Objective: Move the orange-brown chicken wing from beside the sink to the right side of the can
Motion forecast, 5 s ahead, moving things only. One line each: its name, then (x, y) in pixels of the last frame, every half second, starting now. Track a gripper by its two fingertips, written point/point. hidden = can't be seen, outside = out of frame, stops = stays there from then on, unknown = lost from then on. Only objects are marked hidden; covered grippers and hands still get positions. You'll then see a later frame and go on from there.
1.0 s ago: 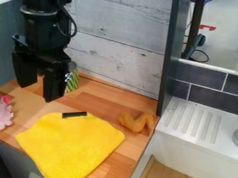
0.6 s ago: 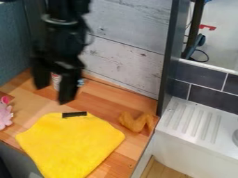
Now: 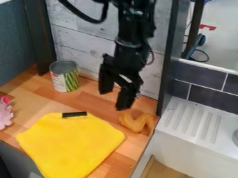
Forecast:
orange-brown chicken wing: (136, 123) (136, 123) (134, 117) (134, 117) (129, 108) (110, 82) (90, 76) (83, 86) (86, 91) (88, 94) (89, 94)
black robot gripper: (106, 92)/(123, 109) (123, 106)/(140, 122) (126, 112)/(141, 128) (126, 113)/(141, 131) (120, 108)/(133, 121) (102, 84)/(114, 95) (81, 79)/(94, 88) (75, 88)/(87, 96) (79, 94)/(90, 102) (78, 97)/(92, 105) (57, 78)/(74, 89)

